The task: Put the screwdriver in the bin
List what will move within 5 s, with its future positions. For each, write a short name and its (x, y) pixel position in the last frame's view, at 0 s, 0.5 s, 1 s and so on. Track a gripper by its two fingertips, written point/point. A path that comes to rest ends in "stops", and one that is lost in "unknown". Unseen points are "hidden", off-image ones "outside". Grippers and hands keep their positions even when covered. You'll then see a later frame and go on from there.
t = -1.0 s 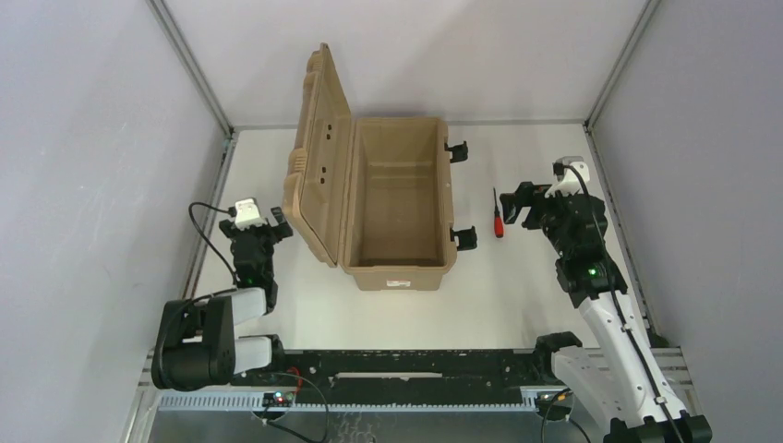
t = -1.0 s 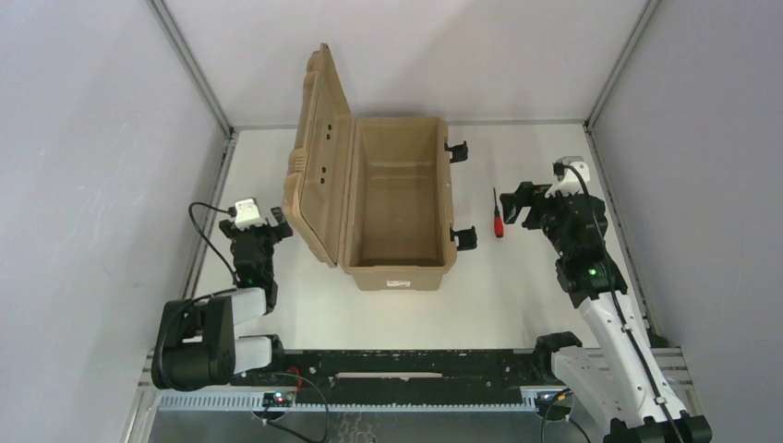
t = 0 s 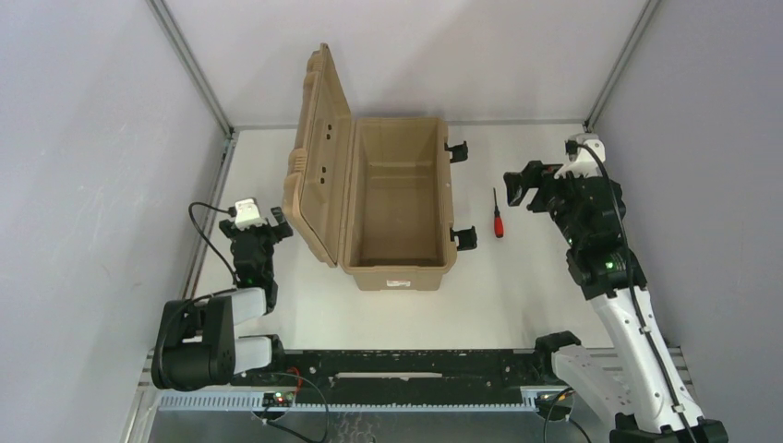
red-handled screwdriver: (497, 215) (497, 215) (497, 215) (497, 215) (497, 215) (496, 215) (496, 214) (491, 205) (488, 188) (475, 167) (448, 145)
right gripper: (511, 204)/(531, 210) (502, 181)/(523, 185) (489, 180)/(511, 181) (486, 198)/(507, 198) (488, 217)/(508, 218) (490, 222)/(506, 223) (492, 224)/(503, 224) (487, 216)/(496, 218) (482, 199)/(492, 203) (470, 180)/(480, 185) (441, 160)/(452, 165)

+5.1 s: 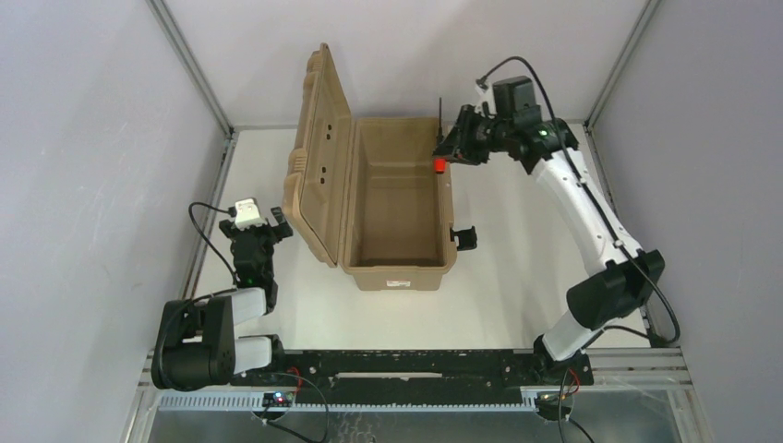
red-handled screwdriver: (440, 138) (402, 168) (400, 192) (401, 208) (402, 216) stops
right gripper: (433, 154)/(444, 159) (396, 181)/(408, 183) (395, 202)/(406, 204) (396, 217)/(407, 219) (396, 223)/(408, 224) (392, 223)/(413, 224) (387, 204)/(413, 205) (385, 175)/(413, 175) (446, 163)/(470, 166) (491, 169)/(512, 174) (494, 188)/(514, 193)

